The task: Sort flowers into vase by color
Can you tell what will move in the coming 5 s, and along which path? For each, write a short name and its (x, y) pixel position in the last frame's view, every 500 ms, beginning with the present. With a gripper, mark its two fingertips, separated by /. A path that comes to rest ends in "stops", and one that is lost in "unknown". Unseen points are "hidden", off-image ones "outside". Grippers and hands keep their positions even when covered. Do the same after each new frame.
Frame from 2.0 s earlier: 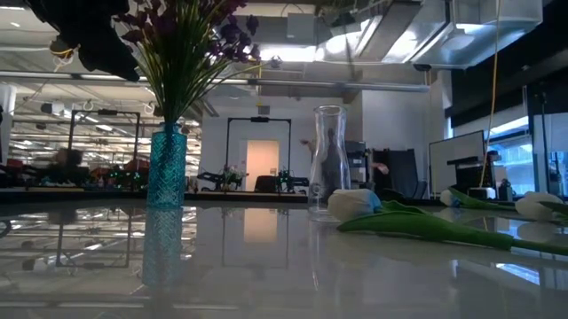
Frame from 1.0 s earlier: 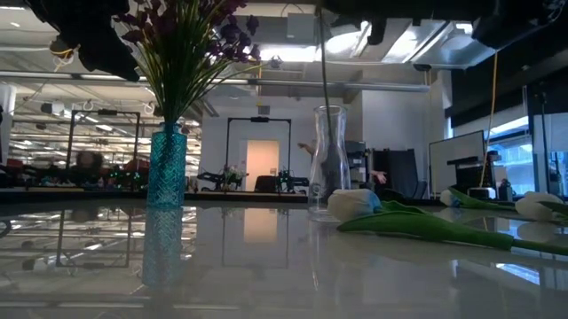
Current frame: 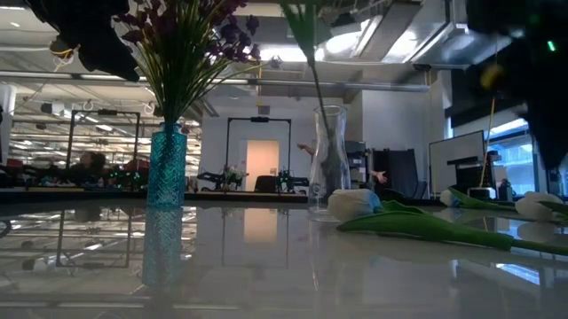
white tulip with green stem: (546, 207) (546, 207) hidden hidden hidden (332, 75) (339, 97) (341, 105) (342, 111) stops
white tulip with green stem: (439, 224) (439, 224) (439, 224) (439, 224) (439, 224) (439, 224) (439, 224) (439, 224) (439, 224) (439, 224) (414, 178)
robot's right gripper: (556, 172)/(562, 167) outside (490, 154)/(490, 155) outside outside outside (354, 9)/(360, 27) (421, 41)/(422, 63) (433, 157)/(442, 170) (411, 223)/(426, 230) (417, 236)/(415, 235)

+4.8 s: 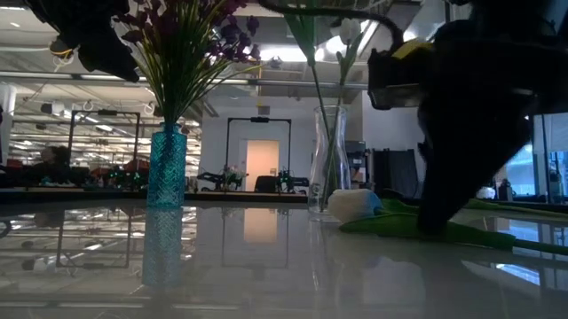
white tulip with green stem: (441, 225) (373, 108) hidden (319, 18) (324, 31) (325, 61) (319, 86) (319, 91) (318, 96) stops
robot's right gripper: (425, 236)/(424, 235) (362, 120)/(360, 123) outside outside outside (309, 16)/(315, 21) (360, 4)/(365, 23) (469, 124)/(479, 117) (459, 185)/(478, 177) (453, 200)/(470, 193) (473, 206)/(474, 206)

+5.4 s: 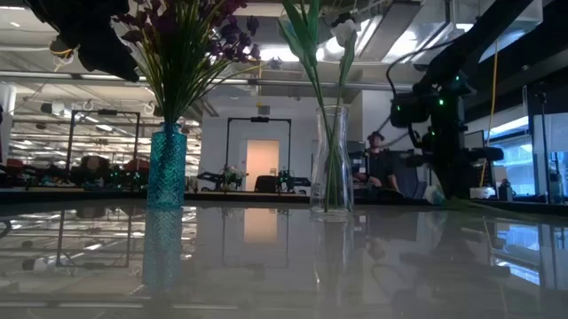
white tulip with green stem: (485, 206) (454, 185) (424, 163) (428, 90) (430, 31) hidden (328, 13) (330, 27) (332, 43) (328, 62) (320, 84)
robot's left gripper: (137, 80)/(134, 68) (137, 79)/(134, 68) (137, 79)/(134, 68) (137, 79)/(134, 68) (137, 79)/(134, 68) (137, 79)/(134, 68) (137, 80)/(134, 68) (137, 79)/(134, 68) (137, 80)/(134, 68) (137, 79)/(135, 66) (127, 37)/(116, 12)
robot's right gripper: (447, 198)/(447, 198) (441, 210)/(458, 209) (405, 154)/(406, 154) outside outside outside outside outside outside outside outside/(311, 10)

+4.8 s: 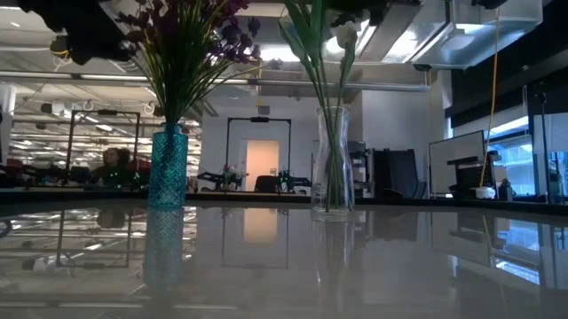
white tulip with green stem: (324, 75) (314, 97) (311, 102) stops
robot's left gripper: (130, 63)/(126, 46) (116, 24)/outside outside (87, 0)/outside (111, 53)/(69, 26) (111, 60)/(69, 35) stops
robot's right gripper: outside/(311, 2) outside/(315, 6) outside outside (410, 15)/(397, 37) (442, 35)/(430, 53) (441, 43)/(438, 45) (440, 69)/(440, 70) (437, 100)/(437, 100) (436, 105)/(436, 106) (436, 105)/(436, 106)

